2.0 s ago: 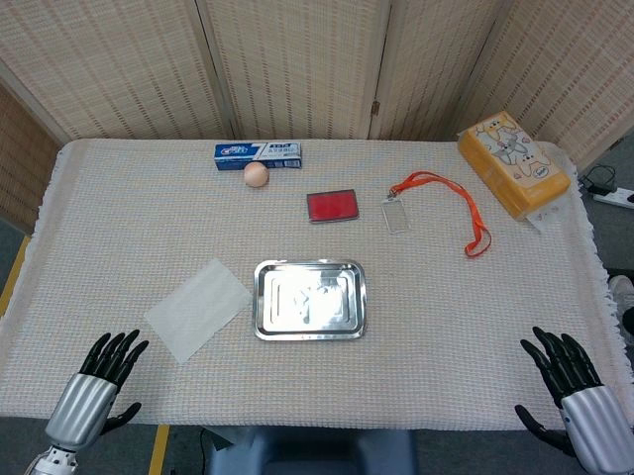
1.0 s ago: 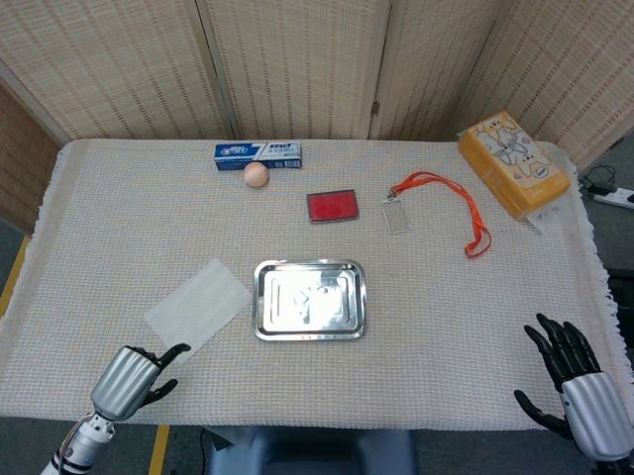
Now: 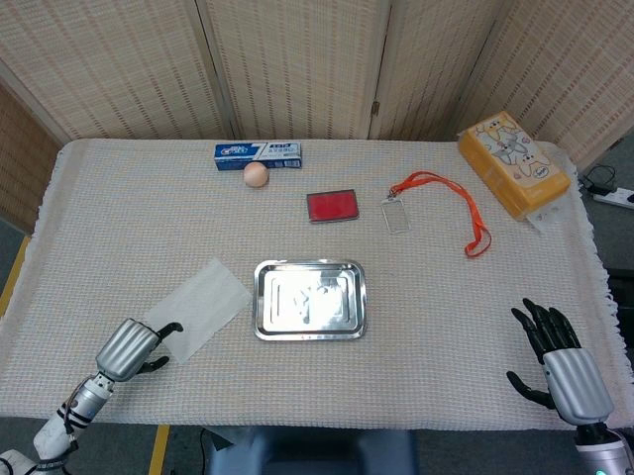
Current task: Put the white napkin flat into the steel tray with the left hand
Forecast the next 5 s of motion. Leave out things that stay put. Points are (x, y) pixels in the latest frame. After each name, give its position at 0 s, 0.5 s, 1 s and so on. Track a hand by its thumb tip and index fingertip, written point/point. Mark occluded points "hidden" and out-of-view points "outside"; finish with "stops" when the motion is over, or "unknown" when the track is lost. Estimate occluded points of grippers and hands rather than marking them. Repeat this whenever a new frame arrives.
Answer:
white napkin: (198, 311) (198, 311) (198, 311) (198, 310) (200, 305) (201, 300) (197, 288) (232, 305) (256, 311) (277, 327) (292, 319)
left robot hand: (167, 359)/(181, 330) (166, 356)/(180, 326) (164, 359)/(179, 330) (171, 353)/(185, 328) (175, 348)/(188, 327) (179, 334)/(185, 327) (182, 329)/(188, 324) (212, 339)/(219, 335) (243, 346)/(251, 343) (259, 358)/(268, 356) (271, 353)/(282, 349)
right robot hand: (508, 373)/(512, 309) (507, 371)/(511, 308) (505, 372)/(509, 309) (504, 371)/(508, 309) (506, 371)/(510, 309) (506, 371)/(510, 309) (507, 373)/(511, 310) (517, 373)/(527, 309) (540, 374)/(561, 308) (547, 373)/(570, 309) (568, 374)/(598, 310)

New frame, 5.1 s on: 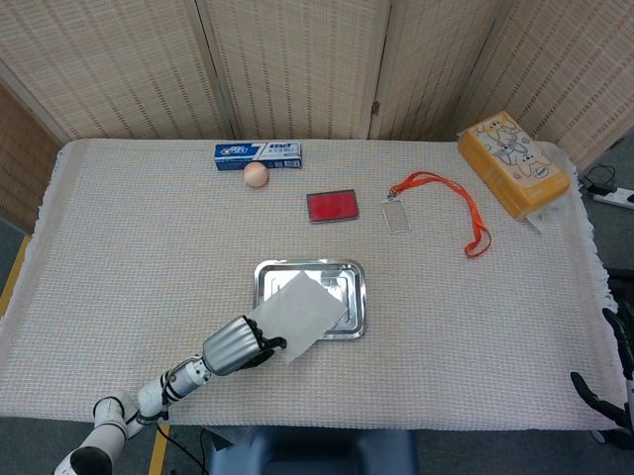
white napkin: (295, 317) (306, 302) (309, 295) (307, 292) (307, 292) (307, 292) (307, 292) (307, 292) (309, 297) (311, 304) (311, 304)
left robot hand: (273, 351)/(284, 346) (273, 330)/(289, 317) (267, 319)/(290, 297) (255, 320)/(277, 287) (254, 333)/(275, 296) (264, 338)/(286, 304) (279, 331)/(301, 302) (280, 335)/(301, 308) (281, 337)/(300, 316) stops
right robot hand: (573, 374)/(604, 310) (585, 375)/(619, 312) (585, 376)/(620, 312) (581, 383)/(614, 318) (572, 385)/(602, 320) (571, 386)/(601, 320) (580, 386)/(614, 320) (587, 386)/(622, 320) (587, 387)/(622, 322) stops

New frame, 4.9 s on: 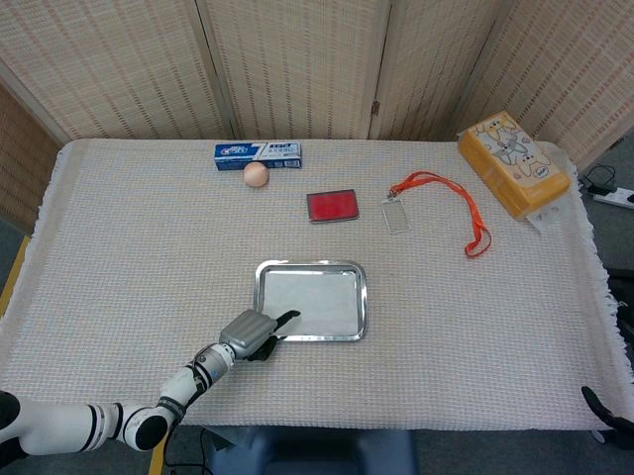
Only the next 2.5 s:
left robot hand: (284, 337)/(299, 314) (275, 344)/(299, 322) (277, 343)/(300, 320) (283, 339)/(308, 309) (216, 336)/(232, 288) (122, 373)/(118, 312)
right robot hand: (583, 388)/(618, 322) (580, 390)/(615, 323) (582, 389)/(617, 322) (585, 387)/(620, 321) (559, 380)/(592, 317) (532, 369)/(558, 308)

